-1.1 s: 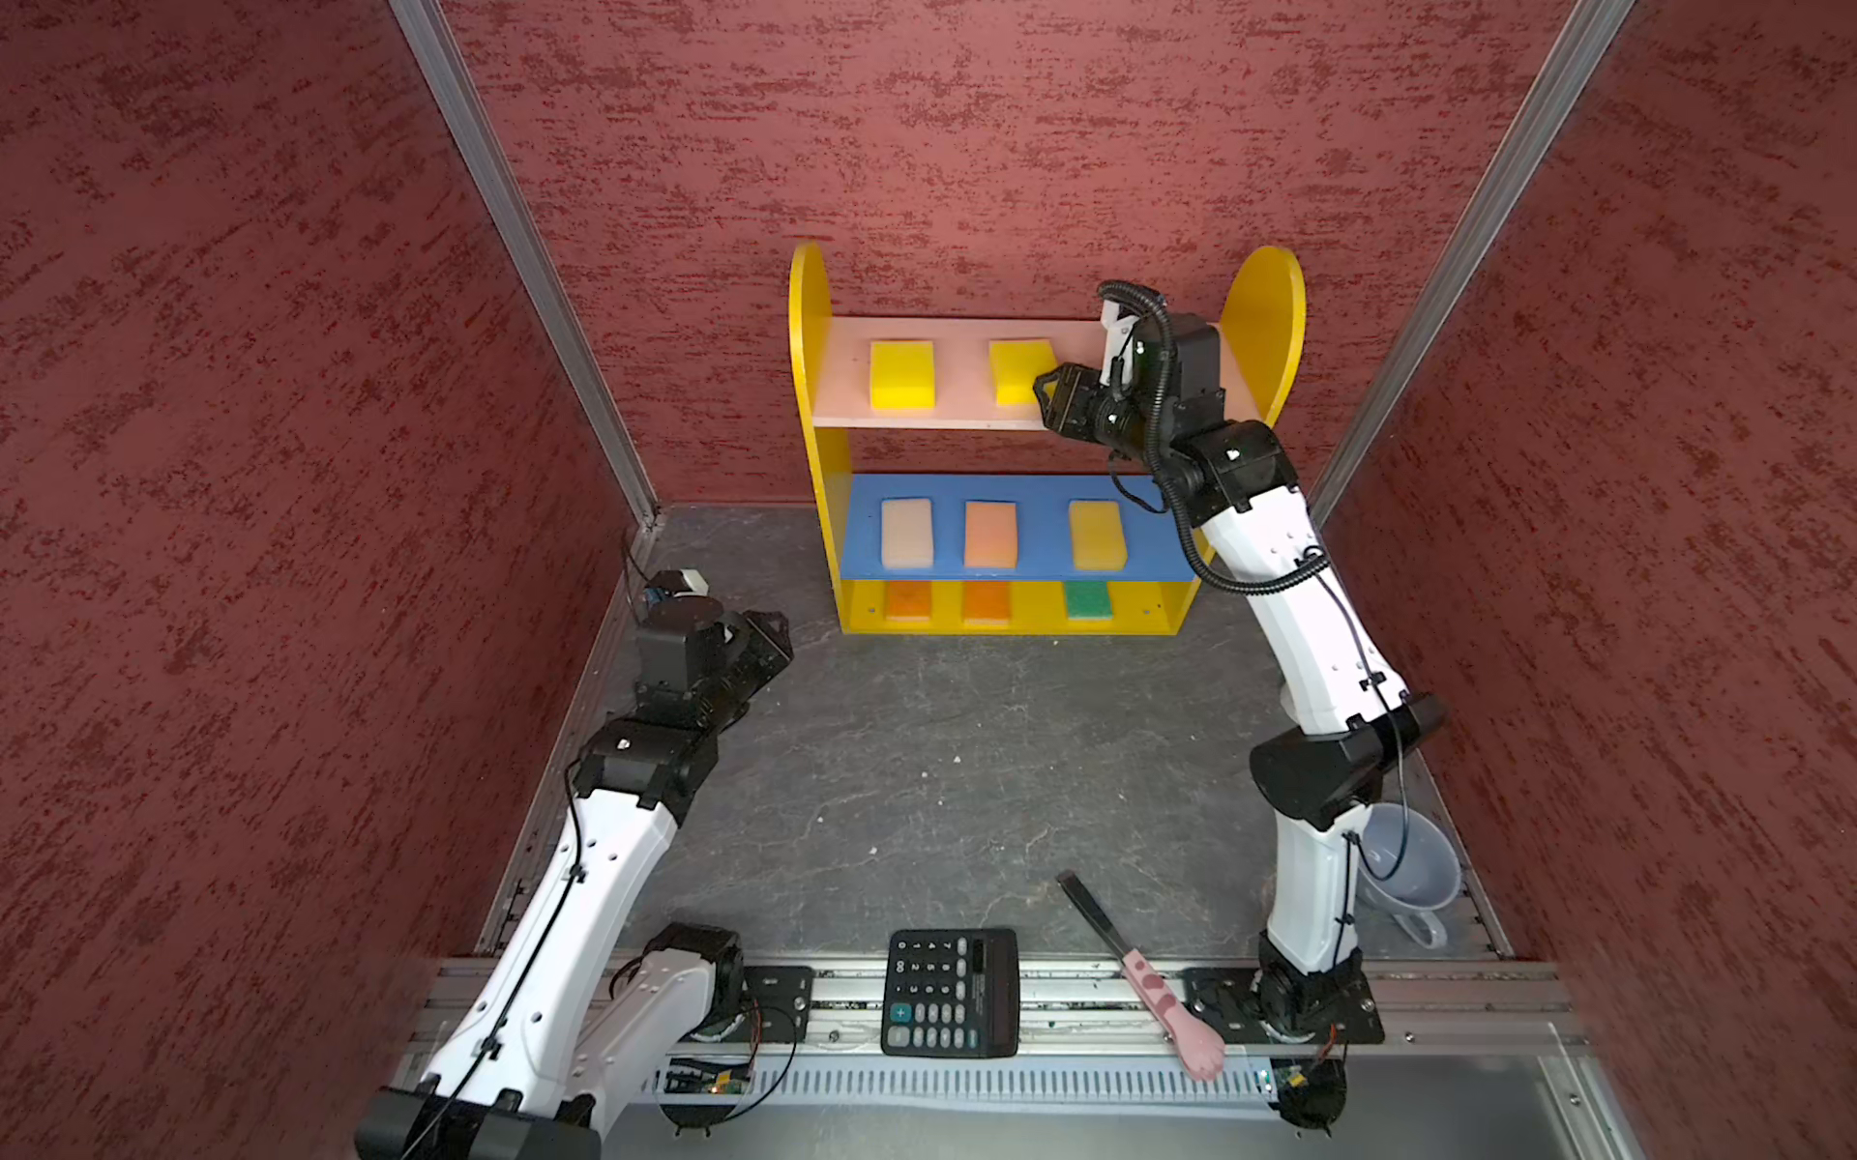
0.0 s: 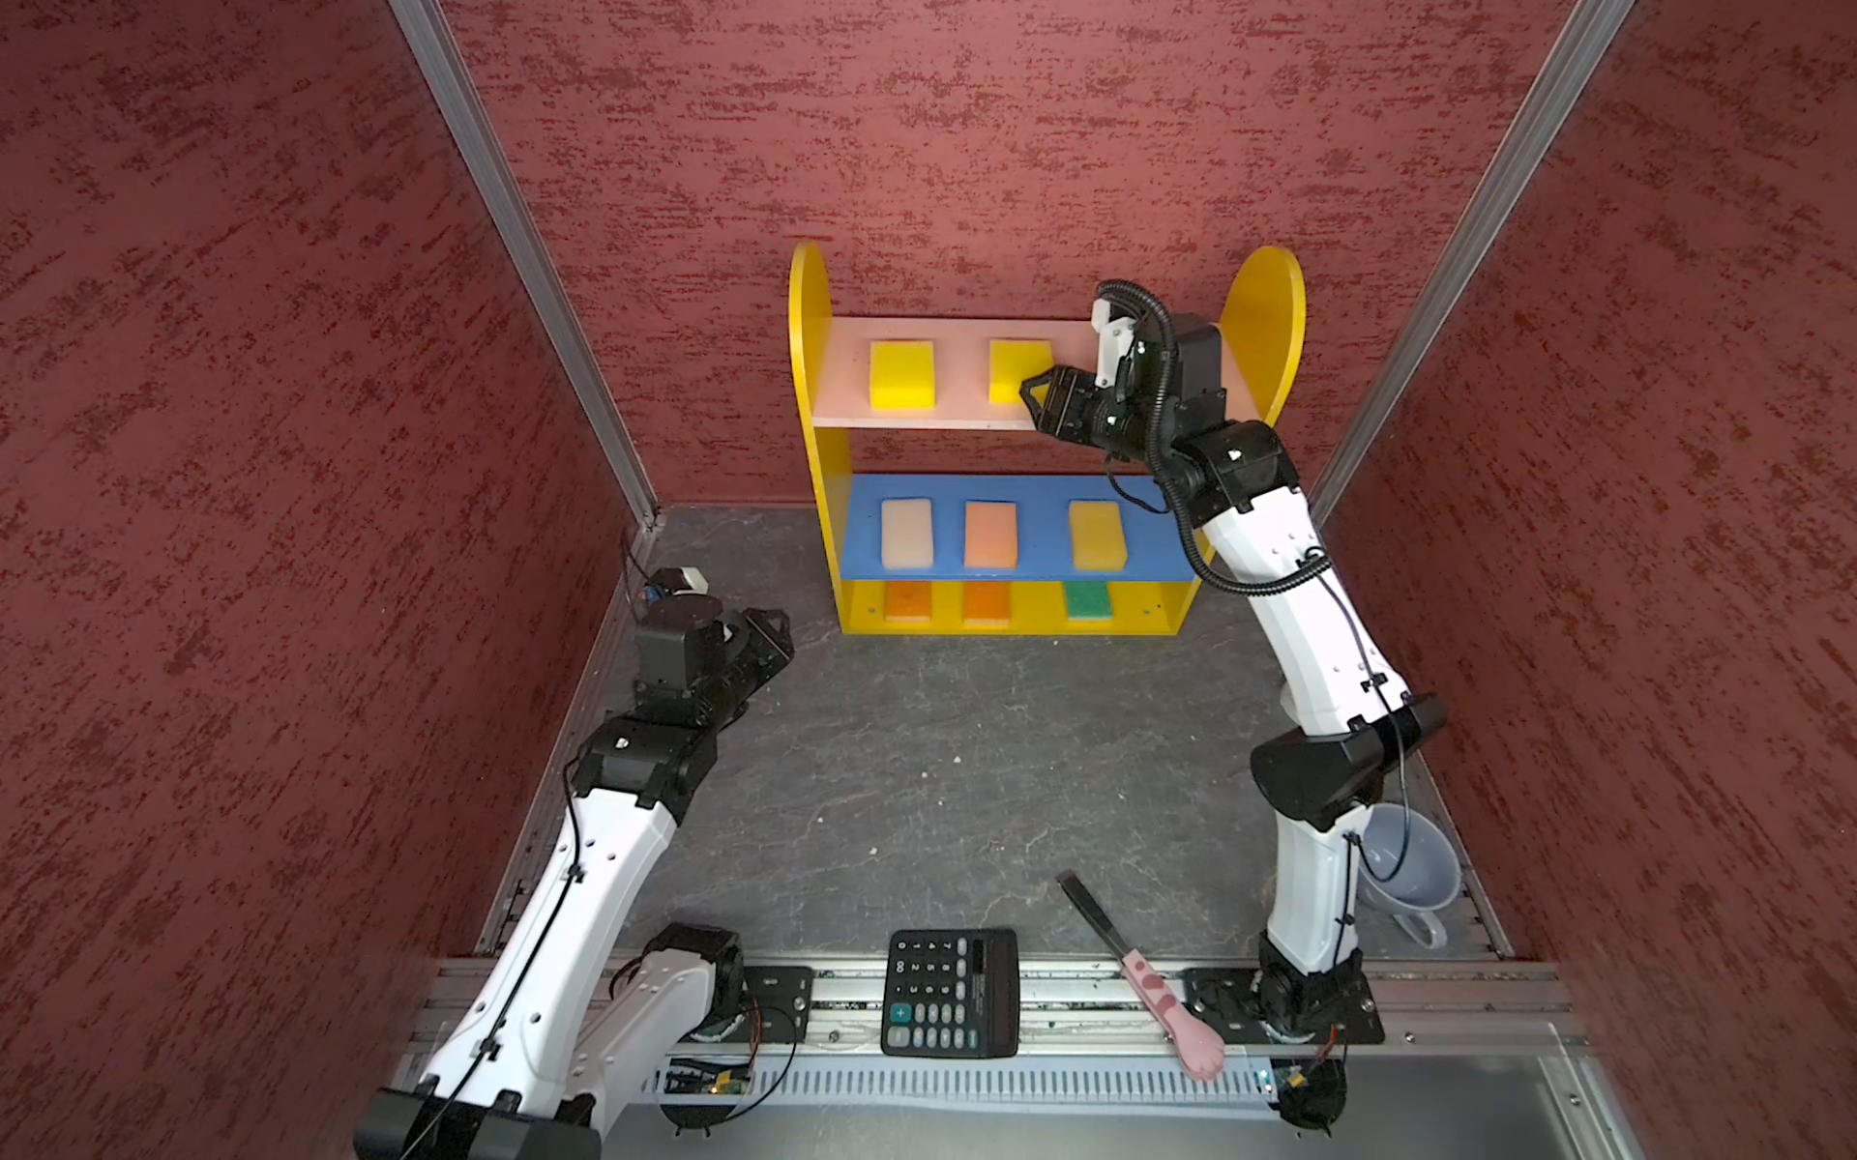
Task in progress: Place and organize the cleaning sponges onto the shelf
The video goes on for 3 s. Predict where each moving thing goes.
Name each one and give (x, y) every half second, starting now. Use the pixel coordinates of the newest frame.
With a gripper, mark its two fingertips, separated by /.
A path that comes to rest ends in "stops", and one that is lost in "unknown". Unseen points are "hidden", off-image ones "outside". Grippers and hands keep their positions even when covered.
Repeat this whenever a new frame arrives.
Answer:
robot's left gripper: (765, 632)/(785, 615) (699, 611)/(762, 567) (662, 648)/(728, 604) (706, 672)/(780, 657) (726, 666)/(794, 658) (723, 670)/(789, 664) (728, 646)/(794, 643)
robot's right gripper: (1030, 384)/(1067, 392) (1121, 449)/(1192, 458) (1199, 610)/(1278, 631) (1195, 646)/(1270, 663) (1218, 624)/(1290, 645) (1238, 647)/(1307, 670) (1216, 646)/(1284, 658)

